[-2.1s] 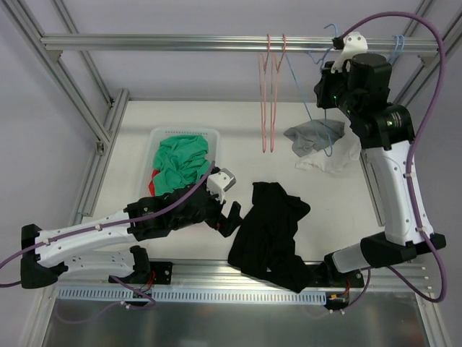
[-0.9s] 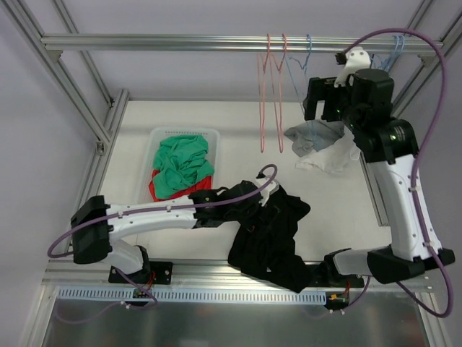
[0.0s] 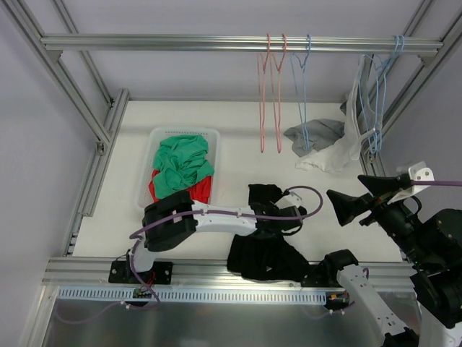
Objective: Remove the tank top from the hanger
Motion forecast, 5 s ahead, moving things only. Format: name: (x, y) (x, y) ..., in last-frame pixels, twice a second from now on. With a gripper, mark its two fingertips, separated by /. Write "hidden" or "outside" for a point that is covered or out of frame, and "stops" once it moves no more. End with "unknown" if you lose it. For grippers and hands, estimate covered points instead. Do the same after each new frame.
black tank top: (267, 240) (218, 168) (182, 127) (178, 157) (178, 173) stops
white tank top: (342, 142) (342, 142) (342, 142) (342, 142) (342, 142) (342, 142) (342, 142) (342, 142) (339, 140) (328, 134) (325, 133)
blue wire hanger: (374, 95) (374, 95) (374, 95) (374, 95) (374, 95) (374, 95) (374, 95) (374, 95) (364, 95) (350, 89) (349, 90)
robot's left gripper: (268, 224)/(269, 224) (205, 149)/(206, 149) (175, 87)/(176, 87) (174, 144)/(175, 144) (175, 177)/(176, 177) (162, 170)/(179, 165) (159, 160)/(183, 154) (162, 185)/(186, 186) (163, 189)/(187, 191) (167, 190)/(190, 193) (169, 189)/(191, 195)
robot's right gripper: (329, 189)/(359, 175) (329, 189)/(358, 175) (329, 187)/(359, 173) (322, 188)/(349, 173) (311, 185)/(337, 172) (324, 138)/(356, 132) (353, 92)/(383, 93) (359, 94)/(383, 94) (361, 97)/(366, 97) (347, 92)/(347, 92) (350, 92)/(350, 92)

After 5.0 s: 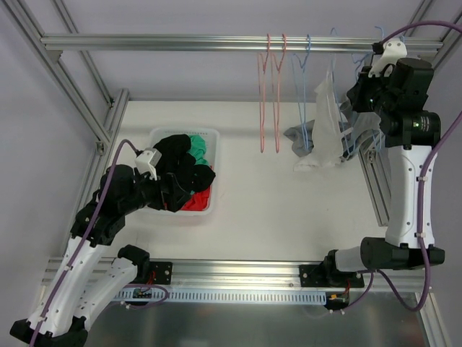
white tank top: (325, 133) (321, 150) (323, 207) (318, 211) (313, 214) (299, 213) (275, 216) (251, 237) stops
blue wire hanger: (349, 90) (347, 136) (354, 193) (355, 199) (355, 200) (342, 215) (323, 225) (312, 175) (378, 113) (352, 150) (346, 112)
robot's left gripper: (169, 189)/(191, 195) (179, 176)/(197, 186) (256, 164)/(269, 194) (304, 142)/(315, 165) (316, 146)/(317, 150) (296, 148)/(296, 148) (236, 132)/(236, 132) (236, 182)/(236, 183) (249, 232)/(250, 232) (249, 214)/(257, 223) (234, 204)/(250, 225)
robot's right gripper: (350, 92)/(350, 92) (349, 142)/(349, 142) (357, 211)/(357, 211) (361, 220)/(361, 220) (362, 222)/(362, 222) (349, 219)/(349, 219) (328, 252)/(328, 252) (320, 203)/(320, 203) (355, 140)/(355, 140) (353, 167)/(353, 167) (344, 121)/(344, 121)

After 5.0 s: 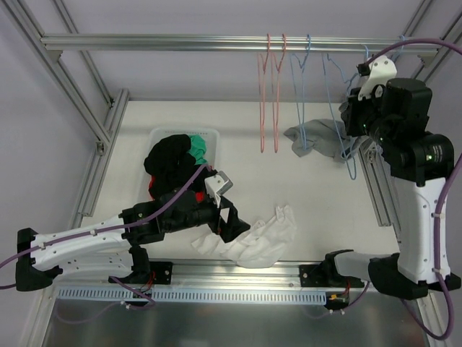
white tank top: (250, 239) (250, 239) (250, 239) (250, 239) (249, 234) (244, 220) (198, 167) (176, 158) (177, 165) (173, 168) (173, 168)
blue wire hanger: (346, 108) (323, 88) (316, 93) (312, 93) stops
robot's left gripper: (233, 204)/(250, 226) (229, 209)/(245, 230) (230, 211)/(246, 232) (233, 216)/(251, 235) (246, 234)/(262, 252) (245, 222)/(246, 223) (187, 137)/(188, 137) (175, 142)/(176, 142) (182, 169)/(182, 169) (170, 169)/(177, 165) (156, 154)/(178, 140)
robot's right gripper: (344, 114)/(344, 114) (322, 92)/(322, 92) (314, 99)/(319, 98) (332, 116)/(366, 112) (338, 164)/(372, 160) (333, 171)/(366, 165) (330, 170)/(362, 164) (324, 170)/(355, 163) (316, 166)/(345, 156) (322, 132)/(352, 126) (362, 100)/(398, 100)

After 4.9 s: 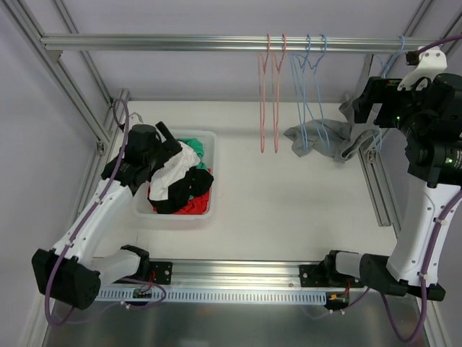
grey tank top: (339, 127) (339, 127) (338, 127) (336, 127) (338, 128) (331, 150) (324, 191) (318, 217) (309, 227) (303, 225) (302, 224)
blue wire hanger: (381, 94) (381, 94) (379, 93) (373, 91) (375, 88) (368, 126) (363, 183) (352, 206) (337, 207) (326, 201) (322, 198)
robot's left gripper: (157, 158)/(179, 144) (157, 167)/(181, 162) (145, 182)/(171, 182) (146, 184)/(172, 185) (150, 185)/(175, 188) (159, 183)/(182, 189) (199, 158)/(216, 174) (279, 154)/(294, 188) (285, 158)/(286, 159) (272, 158)/(273, 159) (267, 160)/(268, 161)
robot's right gripper: (355, 102)/(391, 102) (373, 95)/(397, 98) (376, 93)/(378, 93) (372, 89)/(372, 89) (377, 84)/(377, 84) (373, 114)/(373, 114) (362, 200)/(362, 200) (351, 234)/(351, 234) (347, 221)/(347, 221) (340, 209)/(340, 209) (337, 206)/(337, 206)

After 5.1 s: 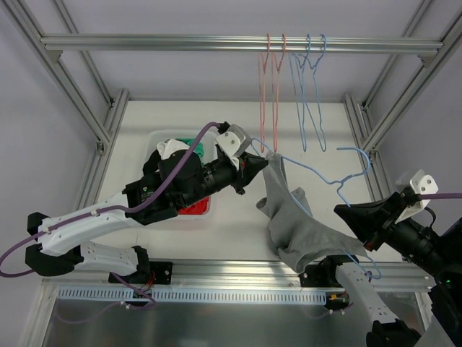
grey tank top: (302, 224) (295, 228) (288, 233) (279, 238) (277, 238) (275, 238) (275, 238) (275, 238) (275, 239) (259, 219) (225, 180)
blue wire hanger: (322, 197) (333, 163) (345, 123) (360, 86) (353, 85) (346, 84) (336, 90) (336, 93) stops
robot's left gripper: (267, 160)/(268, 161) (218, 141)/(218, 142) (236, 178)/(236, 178) (245, 212)/(246, 213) (233, 185)/(256, 203) (227, 202)/(246, 222) (229, 205)/(248, 225) (250, 210)/(269, 230) (274, 230)/(290, 251) (276, 240)/(277, 241) (230, 173)/(233, 174)
robot's right gripper: (337, 205)/(337, 205) (326, 218)/(326, 218) (341, 184)/(341, 184) (399, 140)/(399, 140) (357, 128)/(357, 128) (346, 81)/(346, 81) (336, 90)/(336, 90) (338, 98)/(371, 97) (371, 160)/(412, 160) (341, 175)/(376, 168) (343, 178)/(378, 171)

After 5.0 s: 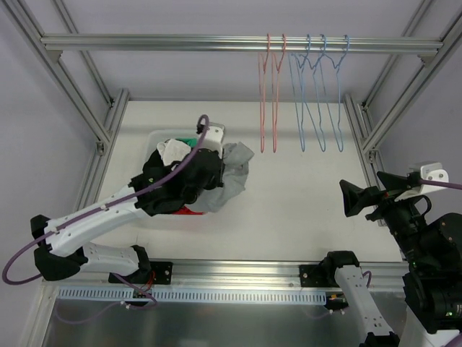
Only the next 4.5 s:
grey tank top: (222, 176) (192, 170) (179, 174) (183, 169) (180, 171) stops
robot's left gripper: (221, 165)/(224, 165) (183, 133)/(186, 133) (180, 168)/(182, 167) (184, 166)/(186, 164) (175, 169)/(190, 160) (165, 153)/(188, 140) (127, 158)/(156, 147) (103, 195)/(135, 188) (105, 198)/(136, 192) (108, 197)/(138, 191)
robot's right gripper: (343, 179)/(379, 171) (344, 178)/(380, 170) (339, 179)/(373, 170) (336, 181)/(369, 172) (334, 182)/(368, 172) (328, 178)/(359, 170) (336, 188)/(369, 185) (342, 206)/(375, 207) (341, 208)/(373, 208) (341, 203)/(373, 204)

